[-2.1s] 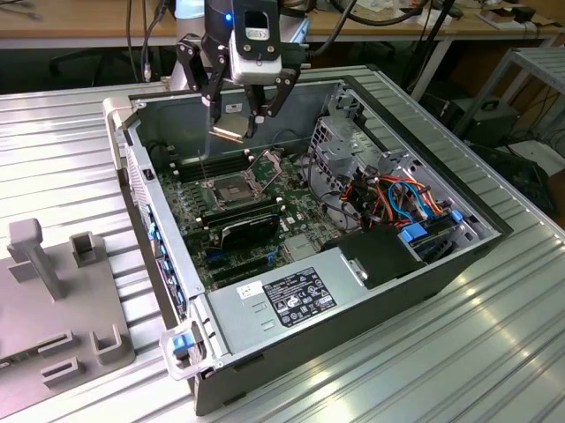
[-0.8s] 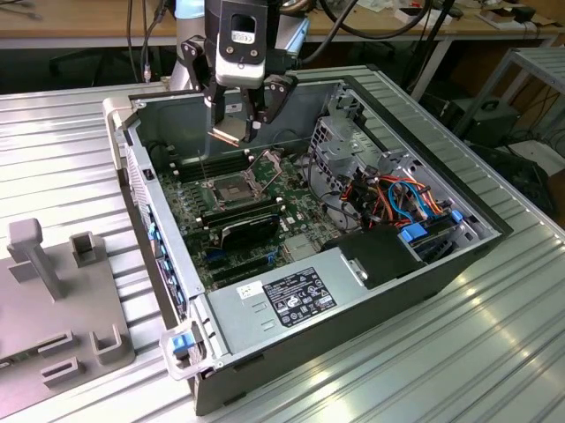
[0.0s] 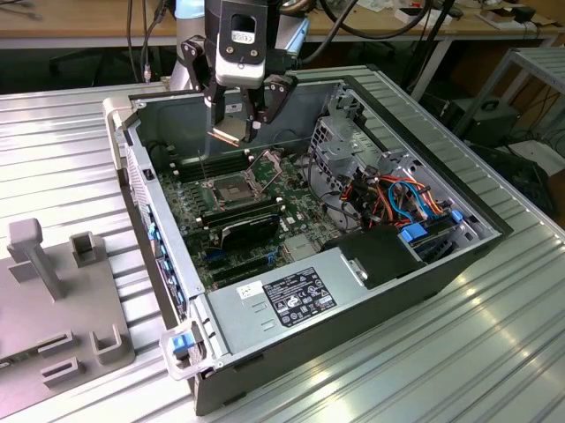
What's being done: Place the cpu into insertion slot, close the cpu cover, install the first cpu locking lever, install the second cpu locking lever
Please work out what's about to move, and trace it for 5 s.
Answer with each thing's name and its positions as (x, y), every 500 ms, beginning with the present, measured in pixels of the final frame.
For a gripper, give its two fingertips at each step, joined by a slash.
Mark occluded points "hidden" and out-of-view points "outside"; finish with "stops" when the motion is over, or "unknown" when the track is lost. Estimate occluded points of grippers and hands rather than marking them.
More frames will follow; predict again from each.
gripper: (250, 140)/(221, 126) (249, 141)/(222, 126) (248, 144)/(223, 127) (248, 144)/(224, 127) (247, 144)/(224, 127) (247, 145)/(224, 128) (246, 148)/(225, 130) (245, 149)/(226, 131) (244, 148)/(226, 130) (244, 150)/(226, 132) (243, 153)/(227, 134)

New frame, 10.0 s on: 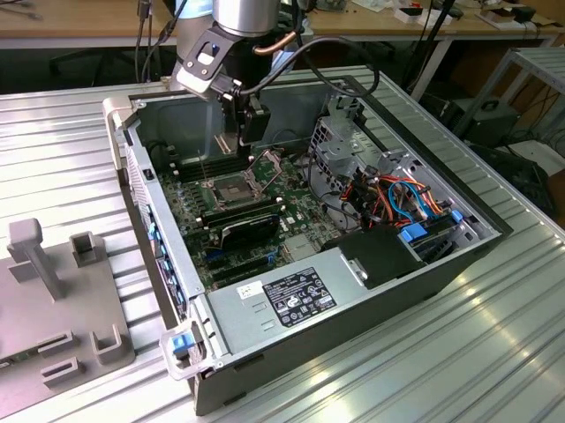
cpu chip: (231, 142) (232, 146) (232, 147) (232, 148) (233, 149) (232, 153) (230, 158) (230, 163) (230, 168) (230, 172) (230, 176)
gripper: (243, 153)/(232, 135) (243, 157)/(232, 139) (243, 158)/(233, 140) (243, 158)/(233, 140) (243, 158)/(233, 140) (242, 164)/(232, 146) (239, 166)/(228, 149) (238, 171)/(228, 154) (238, 177)/(228, 159) (237, 181)/(228, 164) (237, 184)/(227, 167)

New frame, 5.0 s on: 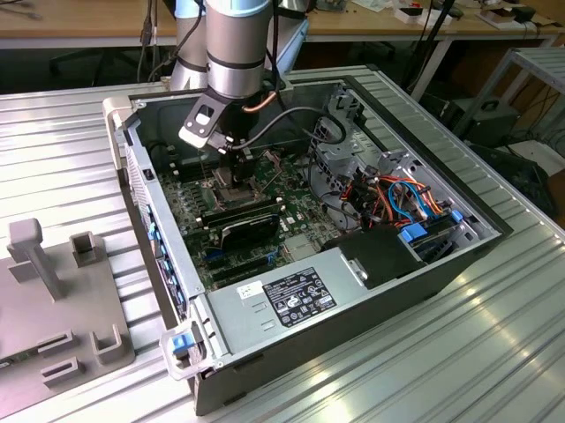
cpu chip: (230, 176) (230, 178) (230, 179) (230, 181) (231, 183) (232, 186) stops
gripper: (237, 184)/(227, 167) (237, 185)/(227, 168) (237, 186)/(227, 169) (238, 188)/(228, 171) (239, 190)/(229, 173) (238, 194)/(229, 176) stops

